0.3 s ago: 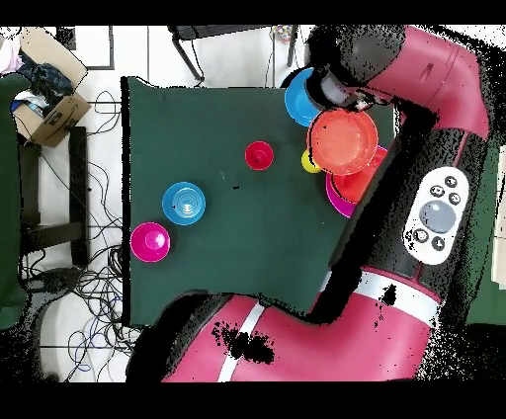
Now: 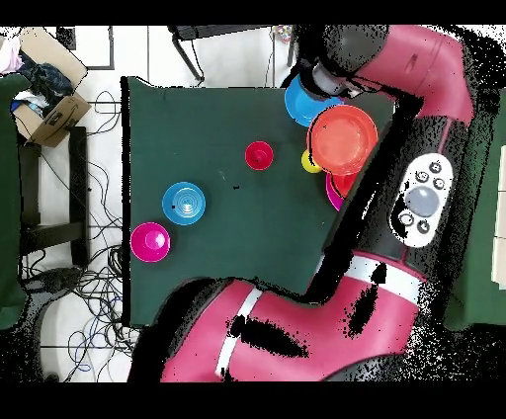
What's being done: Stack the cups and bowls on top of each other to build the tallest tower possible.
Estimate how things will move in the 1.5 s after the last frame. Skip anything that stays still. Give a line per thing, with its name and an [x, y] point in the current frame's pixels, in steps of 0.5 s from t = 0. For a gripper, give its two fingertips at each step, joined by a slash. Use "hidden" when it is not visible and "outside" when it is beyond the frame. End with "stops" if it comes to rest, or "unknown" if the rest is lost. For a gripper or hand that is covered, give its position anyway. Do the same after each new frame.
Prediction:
gripper: [338, 73]/[352, 87] [318, 60]/[332, 72] [290, 74]/[304, 85] [273, 70]/[287, 82]

